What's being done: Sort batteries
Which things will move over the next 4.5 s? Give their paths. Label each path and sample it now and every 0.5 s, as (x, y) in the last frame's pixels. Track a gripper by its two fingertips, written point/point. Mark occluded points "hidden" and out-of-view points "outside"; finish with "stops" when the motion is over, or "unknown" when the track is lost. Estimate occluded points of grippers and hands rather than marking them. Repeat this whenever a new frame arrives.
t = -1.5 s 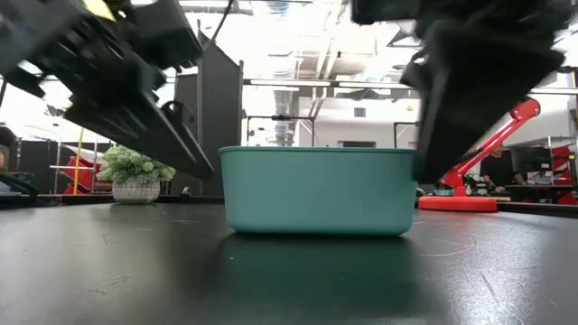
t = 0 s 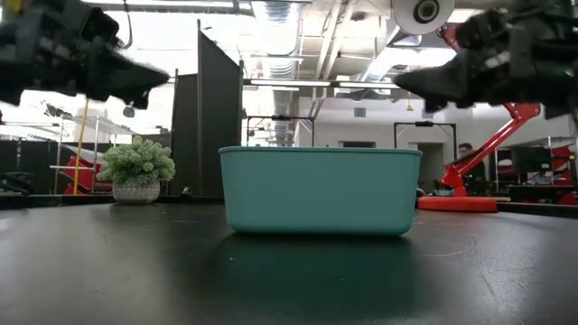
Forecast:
left gripper: (167, 79)/(170, 77) (156, 77)/(159, 74) (145, 74)/(148, 71) (142, 72)/(144, 70) stops
right gripper: (396, 82)/(394, 79) (419, 88)/(416, 86) (442, 94)/(439, 92) (448, 94)/(446, 92) stops

